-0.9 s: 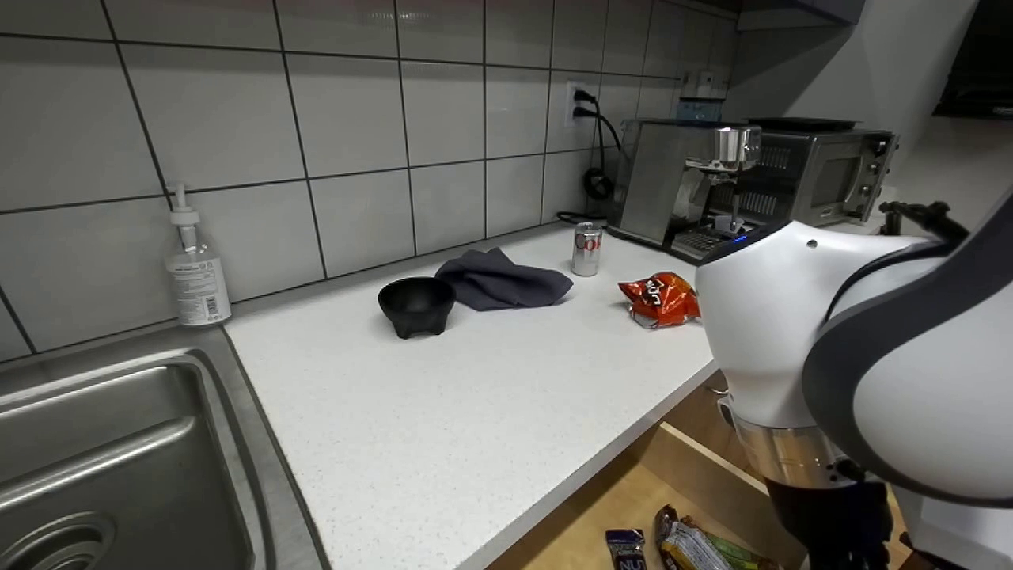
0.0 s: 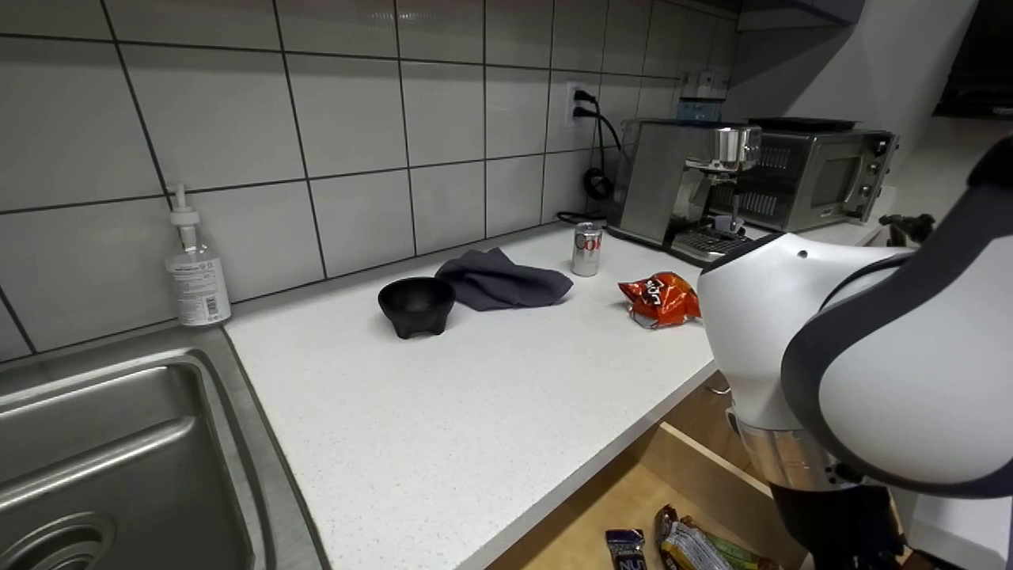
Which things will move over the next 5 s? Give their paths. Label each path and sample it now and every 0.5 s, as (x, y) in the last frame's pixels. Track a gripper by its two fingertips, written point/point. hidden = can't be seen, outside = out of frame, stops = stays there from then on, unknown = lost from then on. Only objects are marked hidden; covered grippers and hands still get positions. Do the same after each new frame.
wooden drawer: (696, 530) (694, 529) (683, 525) (668, 521) (652, 518) (641, 514) (632, 512) (622, 509) (610, 506) (598, 502) (585, 497)
gripper: outside outside outside outside outside (743, 565)/outside (727, 560)/outside (713, 552)/outside (697, 540)/outside (683, 532)/outside (662, 519)/outside

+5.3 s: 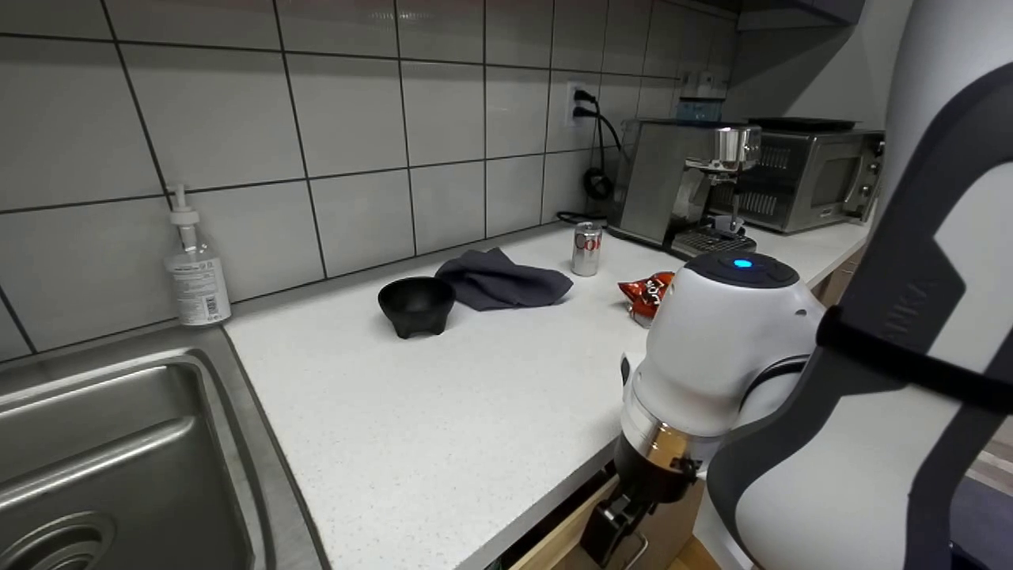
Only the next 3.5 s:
gripper: (641, 507)/(600, 559) (636, 506)/(594, 557) (635, 507)/(593, 559) (632, 496)/(587, 547) (642, 471)/(592, 514) (638, 437)/(583, 468) (643, 418)/(585, 442) (642, 416)/(584, 439)

